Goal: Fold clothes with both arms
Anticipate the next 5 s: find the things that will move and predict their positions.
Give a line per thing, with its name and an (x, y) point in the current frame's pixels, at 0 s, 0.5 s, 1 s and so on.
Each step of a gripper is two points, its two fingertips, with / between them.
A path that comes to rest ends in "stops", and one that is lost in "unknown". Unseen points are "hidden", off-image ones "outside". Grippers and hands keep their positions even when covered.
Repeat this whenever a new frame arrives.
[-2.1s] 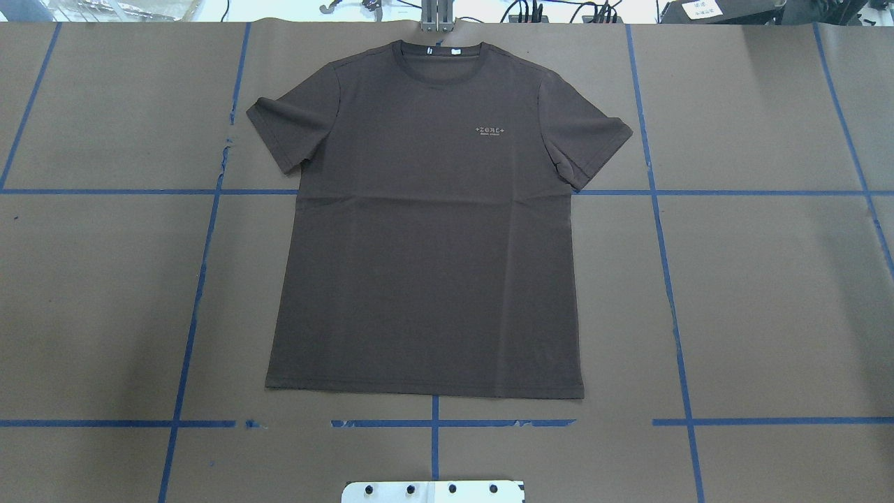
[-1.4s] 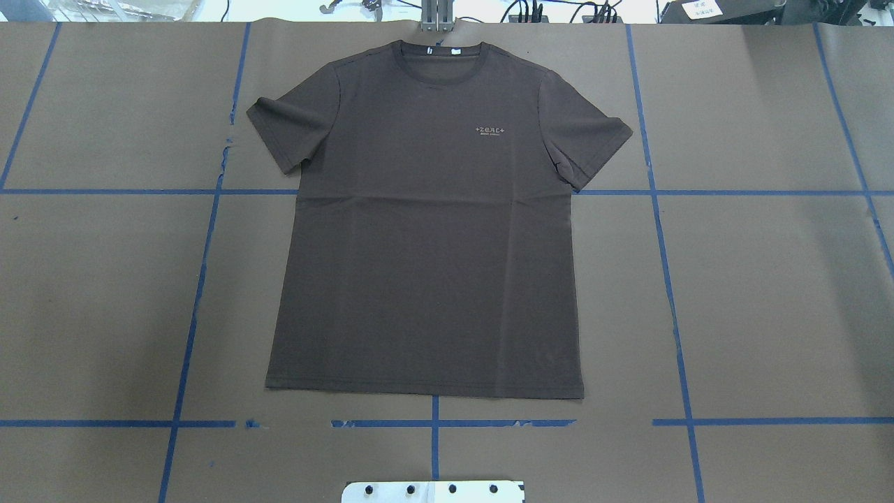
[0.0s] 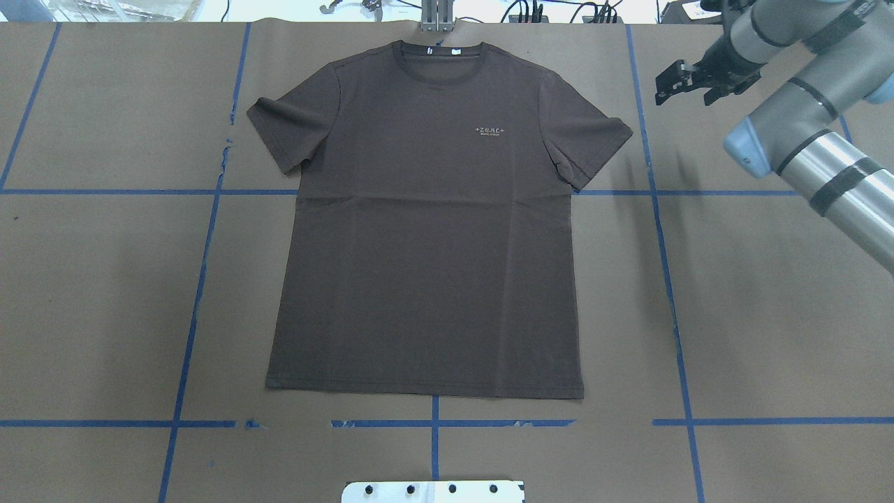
robot's right gripper: (660, 102)/(704, 103) (616, 122)/(660, 121) (606, 136)/(649, 134) (597, 131)/(640, 130) (596, 129)/(639, 128) (600, 132)/(640, 131) (609, 134)/(622, 133) (604, 120)/(605, 120) (563, 101)/(564, 101) (506, 99)/(507, 99) (491, 104)/(495, 104)

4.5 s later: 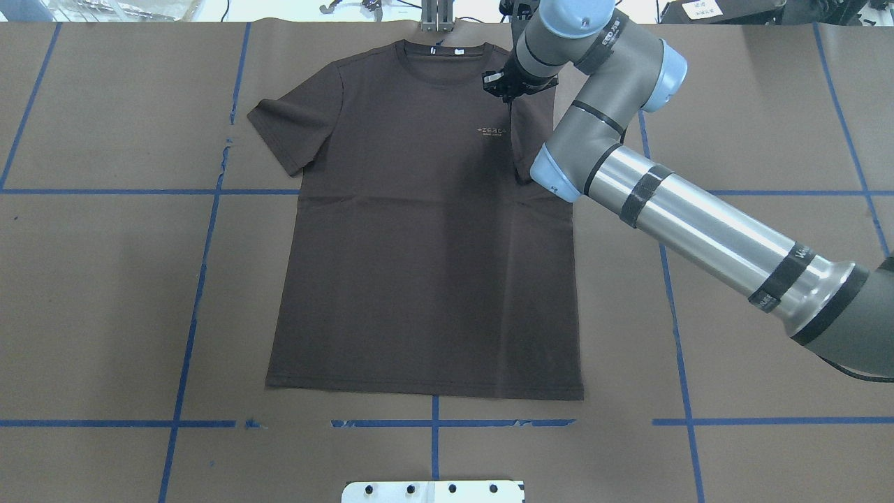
robot's left gripper: outside outside outside (68, 69)/(118, 78) (198, 96)/(243, 95) (234, 108)/(278, 104) (231, 112)/(275, 108) (229, 115)/(273, 112) (236, 116)/(279, 112) (244, 116)/(274, 114) (256, 114)/(271, 113)
robot's right gripper: (508, 99)/(509, 98) (492, 104)/(494, 104) (472, 108)/(510, 106) (520, 115)/(573, 118) (574, 131)/(628, 135) (579, 135)/(634, 140) stops

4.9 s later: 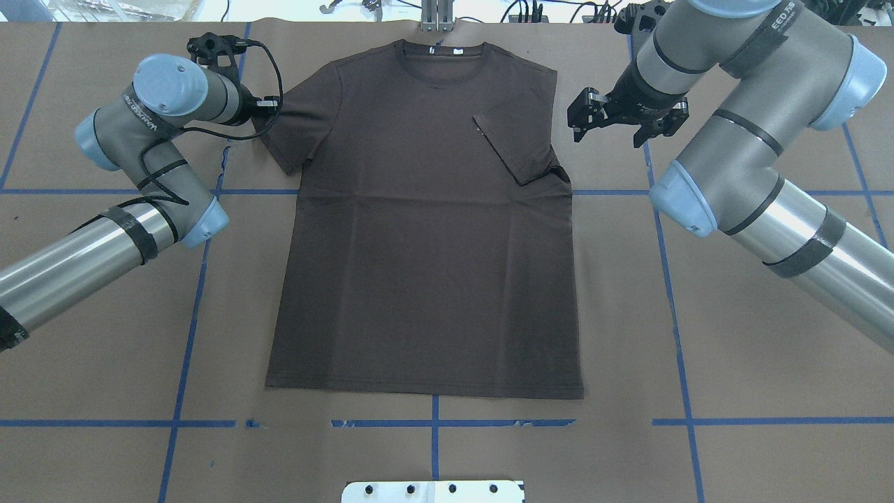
robot's left gripper: (254, 114)/(270, 113) (270, 107)/(272, 106) (309, 81)/(310, 81) (363, 104)/(364, 104) (378, 120)/(380, 119) (376, 123)/(413, 115) (316, 161)/(368, 158) (276, 173)/(331, 174) (272, 166)/(328, 168) (269, 161)/(325, 162) (268, 159)/(324, 160)
robot's right gripper: (578, 138)/(633, 143) (579, 139)/(633, 144) (579, 139)/(633, 144) (578, 138)/(633, 143) (580, 139)/(634, 144) (582, 151)/(636, 156) (596, 234)/(652, 242) (579, 338)/(632, 348) (568, 376)/(620, 387) (553, 386)/(606, 396) (555, 389)/(599, 397)

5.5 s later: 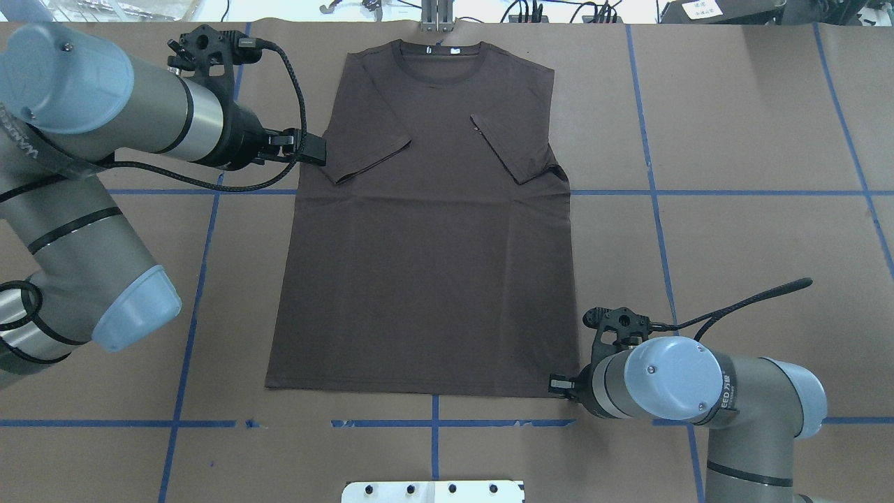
robot's left gripper: (266, 157)/(322, 158) (257, 165)/(313, 166) (201, 253)/(257, 243) (242, 355)/(295, 334) (251, 370)/(302, 349) (248, 373)/(299, 352) (251, 375)/(298, 355) (264, 377)/(293, 365) (272, 377)/(291, 369) (282, 374)/(283, 374) (285, 380)/(287, 379)
robot's right gripper: (571, 394)/(577, 395) (568, 389)/(570, 390) (561, 372)/(563, 372) (562, 364)/(563, 364) stops

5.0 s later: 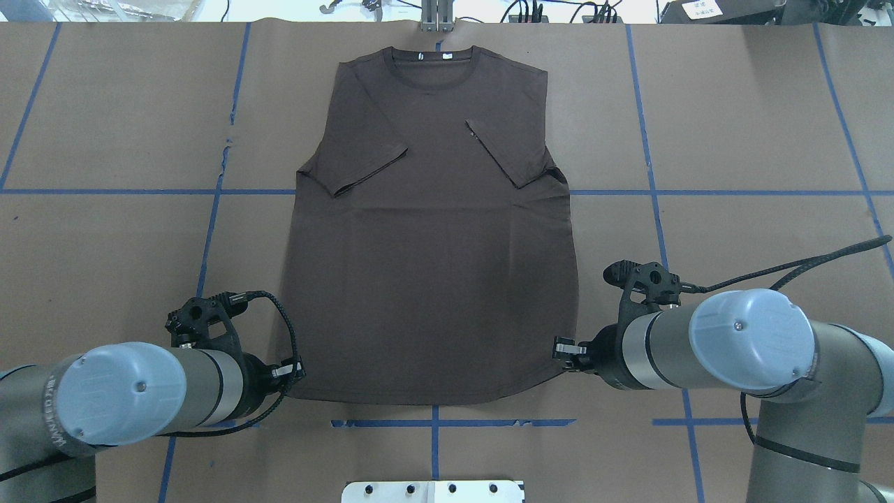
dark brown T-shirt: (433, 235) (433, 291) (431, 280) (428, 260) (426, 244) (428, 234) (429, 224) stops
robot's left gripper: (286, 382)/(287, 382) (285, 451)/(286, 451) (279, 502)/(281, 502) (263, 352)/(265, 352) (262, 221)/(263, 221) (272, 163)/(273, 162) (289, 150)/(290, 150) (286, 148)/(305, 145) (273, 146)/(323, 138) (284, 145)/(335, 136) (288, 144)/(340, 134)
robot's right gripper: (567, 365)/(568, 365) (597, 433)/(598, 434) (625, 479)/(626, 479) (600, 331)/(601, 332) (593, 215)/(595, 215) (578, 156)/(579, 156) (559, 141)/(560, 141) (556, 141)/(562, 142) (538, 145)/(574, 156) (535, 227)/(584, 240) (548, 263)/(597, 274)

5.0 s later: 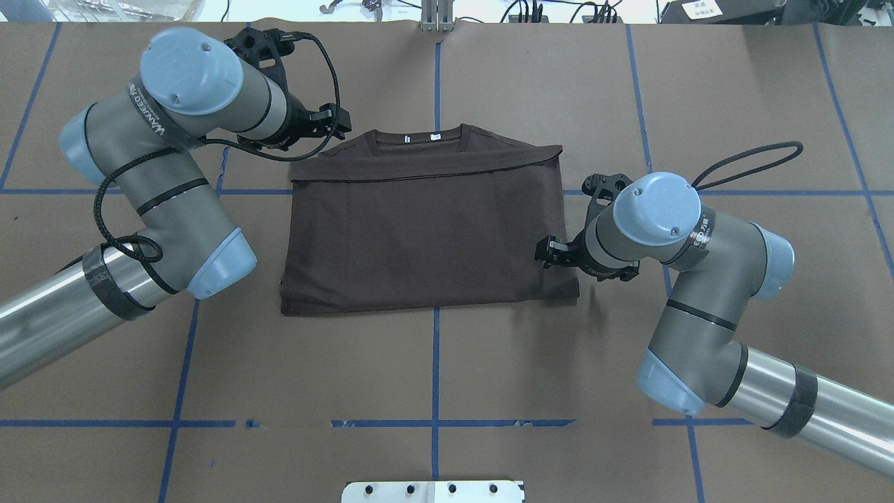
dark brown T-shirt: (429, 225) (429, 225) (430, 226) (452, 254) (499, 318) (508, 335) stops
robot's left gripper: (288, 144)/(340, 134) (289, 144)/(341, 134) (290, 143)/(342, 134) (293, 141)/(345, 132) (294, 140)/(347, 130) (297, 173)/(349, 163) (309, 285)/(358, 264) (322, 339)/(367, 314) (329, 347)/(364, 327) (346, 339)/(349, 338) (342, 317)/(342, 317)
robot's right gripper: (548, 264)/(597, 275) (557, 277)/(582, 283) (566, 284)/(567, 284) (588, 338)/(589, 338) (618, 448)/(619, 448) (602, 454)/(637, 457) (559, 350)/(616, 364) (552, 308)/(608, 326) stops

